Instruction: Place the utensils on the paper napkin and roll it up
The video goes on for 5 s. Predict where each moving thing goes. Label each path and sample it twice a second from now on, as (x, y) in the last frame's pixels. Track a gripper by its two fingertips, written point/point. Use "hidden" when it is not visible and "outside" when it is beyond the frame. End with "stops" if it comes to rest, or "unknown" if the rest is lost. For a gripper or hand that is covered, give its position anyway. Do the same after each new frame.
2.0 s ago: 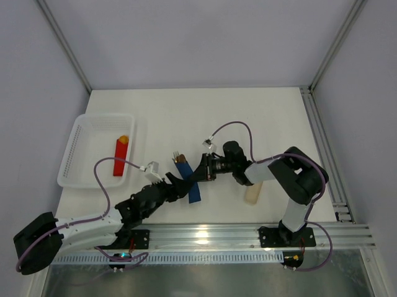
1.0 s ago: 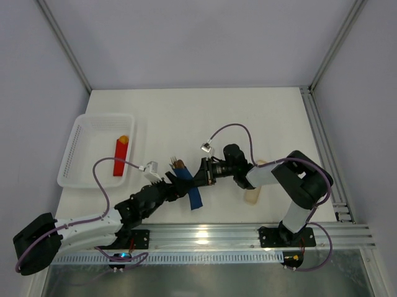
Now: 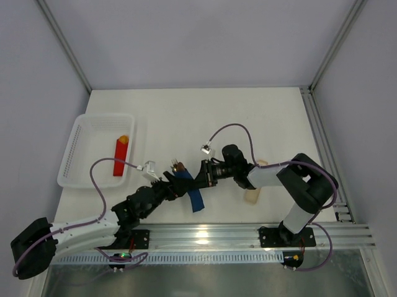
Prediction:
blue napkin roll with utensils: (189, 186) (193, 177) (191, 169) (190, 168) (190, 172) (190, 174) (190, 173) (190, 173) (187, 171) stops
robot's left gripper: (182, 182)/(192, 179) (180, 184)/(189, 183) (189, 192)/(200, 193) (194, 187)/(204, 190) (195, 183)/(201, 187) (195, 183)/(200, 186) (196, 184)/(200, 186) (196, 184)/(198, 185) (193, 183)/(195, 184) stops
robot's right gripper: (189, 188)/(190, 188) (192, 178)/(194, 178) (191, 173)/(193, 173) (190, 172)/(192, 172) (190, 175)/(191, 175) (191, 176)/(192, 176) (190, 176)/(191, 175) (190, 175)/(191, 174) (191, 180)/(197, 175) (194, 172)/(201, 165) (194, 176)/(202, 168)

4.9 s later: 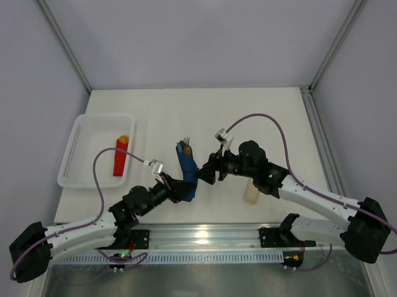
robot's right gripper: (195, 174)/(203, 166) (189, 176)/(196, 169) (186, 175)/(192, 168) (184, 177)/(189, 169) (181, 176)/(183, 171) (180, 176)/(182, 171) (185, 176)/(190, 168) (193, 171)/(202, 162) (191, 176)/(197, 168) (186, 177)/(192, 170) (181, 173)/(185, 167)

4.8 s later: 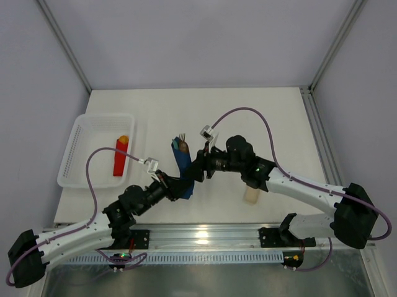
robot's right gripper: (182, 174)/(188, 167) (178, 172)/(182, 166) (178, 168)/(181, 164) (178, 167)/(178, 166) (177, 168)/(177, 167) (176, 169)/(177, 168) stops

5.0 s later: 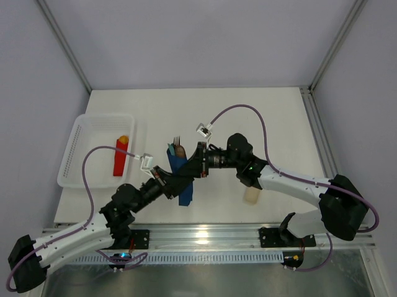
blue napkin roll with utensils: (181, 172) (182, 174) (176, 172) (153, 158) (128, 140) (109, 132) (106, 145) (105, 153) (105, 153) (108, 152) (107, 150)
robot's left gripper: (191, 175)/(193, 177) (191, 178)/(193, 179) (187, 177)/(189, 178) (160, 166)/(163, 166) (135, 151)/(139, 150) (107, 131)/(110, 131) (107, 152)/(110, 151) (107, 160)/(110, 159) (106, 158)/(109, 157) (113, 158)/(115, 157) (111, 156)/(114, 155)
robot's right gripper: (177, 172)/(177, 171) (177, 174)/(178, 171) (181, 176)/(189, 165) (205, 175)/(219, 165) (210, 176)/(225, 166) (214, 172)/(230, 164) (215, 175)/(232, 166) (218, 174)/(235, 167) stops

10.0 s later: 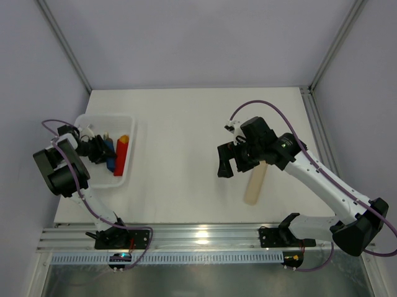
blue napkin roll with utensils: (109, 153) (105, 154) (104, 155) (102, 155) (99, 156) (99, 156) (99, 156) (99, 156) (100, 155) stops
robot's left gripper: (113, 160)/(117, 156) (108, 161)/(114, 156) (106, 161)/(113, 155) (100, 160)/(108, 155) (87, 160)/(97, 154) (87, 157)/(88, 157) (85, 157)/(85, 157) (89, 152)/(89, 152) (93, 148)/(93, 148) (99, 147)/(99, 147) (84, 143)/(86, 141)
robot's right gripper: (219, 174)/(237, 167) (219, 174)/(237, 167) (219, 174)/(237, 167) (220, 174)/(238, 167) (220, 174)/(238, 167) (220, 174)/(238, 167) (214, 168)/(232, 162) (211, 166)/(229, 161) stops

